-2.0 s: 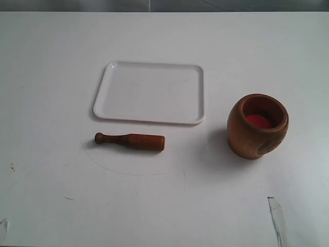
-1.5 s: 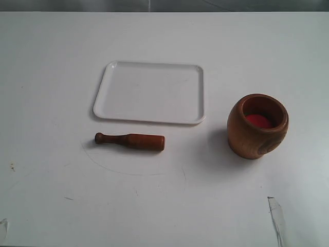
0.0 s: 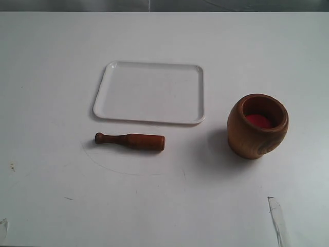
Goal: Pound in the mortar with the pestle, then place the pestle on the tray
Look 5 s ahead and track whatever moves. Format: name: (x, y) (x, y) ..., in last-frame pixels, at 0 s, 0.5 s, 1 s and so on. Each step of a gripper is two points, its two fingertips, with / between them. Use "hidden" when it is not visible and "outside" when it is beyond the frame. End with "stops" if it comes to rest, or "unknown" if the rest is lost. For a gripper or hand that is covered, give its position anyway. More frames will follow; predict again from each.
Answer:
brown wooden pestle: (131, 141) (131, 141) (131, 141) (131, 141) (131, 141) (131, 139) (114, 97) (132, 49) (223, 64) (296, 76) (297, 68)
robot's right gripper: outside (154, 64)/(154, 64) (107, 123)/(108, 112) (98, 151)/(103, 128) (108, 153)/(112, 135) (110, 144)/(112, 135) (80, 94)/(84, 84) (103, 33)/(113, 21) (287, 38)/(303, 32) (295, 49)/(311, 44) (292, 54)/(307, 50)

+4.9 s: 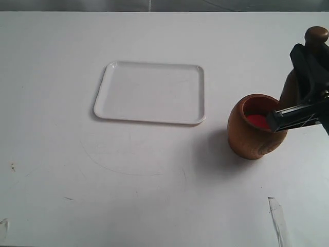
brown wooden pestle: (298, 75) (294, 42) (303, 54) (271, 77) (262, 91) (277, 84) (271, 81) (269, 83) (271, 81) (281, 69) (274, 78)
robot's right gripper: (298, 50)/(314, 45) (287, 8)/(304, 3) (298, 26)/(314, 23) (247, 61)/(259, 57) (242, 72)/(253, 68) (283, 72)/(296, 68) (254, 79)/(266, 74) (269, 54)/(282, 51) (257, 75)/(269, 70) (271, 55)/(284, 51) (263, 74)/(275, 69)

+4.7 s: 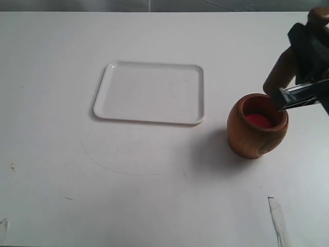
brown wooden pestle: (294, 53) (260, 95) (220, 46) (159, 62) (157, 81) (153, 93) (148, 100) (143, 104) (140, 107) (139, 108) (139, 109)
robot's right gripper: (299, 26)/(314, 23) (253, 82)/(264, 77) outside (142, 47)/(150, 41) (139, 79)/(145, 73) (133, 83)/(150, 69) (140, 25)/(140, 25) (162, 22)/(162, 22) (215, 64)/(215, 64) (306, 26)/(306, 26) outside

